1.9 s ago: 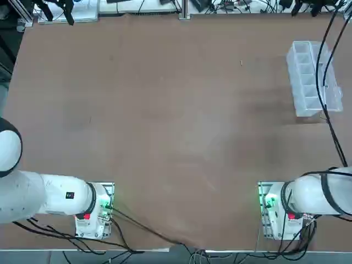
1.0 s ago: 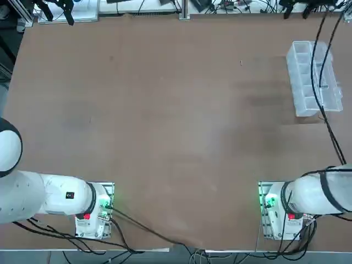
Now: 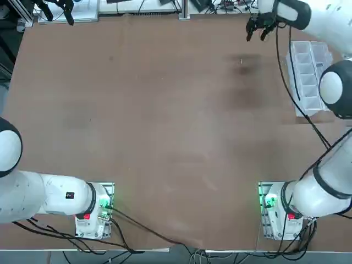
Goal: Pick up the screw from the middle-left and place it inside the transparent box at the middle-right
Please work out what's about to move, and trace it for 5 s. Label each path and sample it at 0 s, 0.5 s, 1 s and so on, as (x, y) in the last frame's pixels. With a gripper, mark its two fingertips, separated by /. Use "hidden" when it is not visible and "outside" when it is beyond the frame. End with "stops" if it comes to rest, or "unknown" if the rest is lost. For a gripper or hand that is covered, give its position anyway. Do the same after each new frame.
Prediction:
right gripper: (248, 41)/(262, 40) (243, 44)/(256, 44) (238, 49)/(250, 48) (236, 54)/(247, 53) (236, 57)/(247, 57) (236, 59)/(247, 59) (237, 61)/(247, 61) stops

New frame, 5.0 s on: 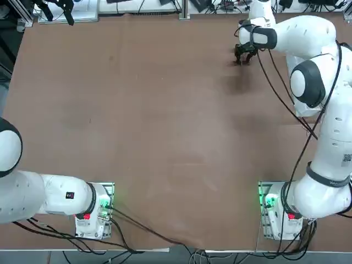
small metal screw: (241, 63) (241, 63) (241, 63) (241, 63) (241, 63) (241, 62) (247, 55) (265, 41) (286, 39) (302, 45) (306, 56)
right gripper: (238, 63)/(247, 62) (238, 63)/(247, 63) (239, 63)/(245, 63) (240, 63)/(244, 63) (240, 63)/(243, 63) (240, 62)/(243, 62) (246, 55)/(249, 55) (264, 40)/(268, 41) (284, 38)/(287, 39) (300, 44)/(303, 44) (304, 56)/(307, 56)

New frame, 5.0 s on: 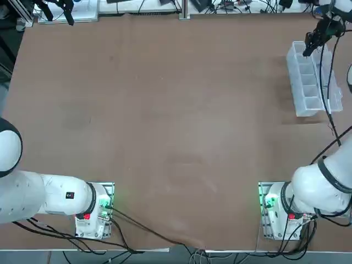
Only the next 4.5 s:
right gripper: (304, 56)/(307, 56) (304, 59)/(307, 60) (302, 61)/(310, 61) (304, 53)/(316, 52) (308, 37)/(323, 35) (313, 11)/(333, 9) (310, 11)/(330, 10) (307, 12)/(327, 11) stops

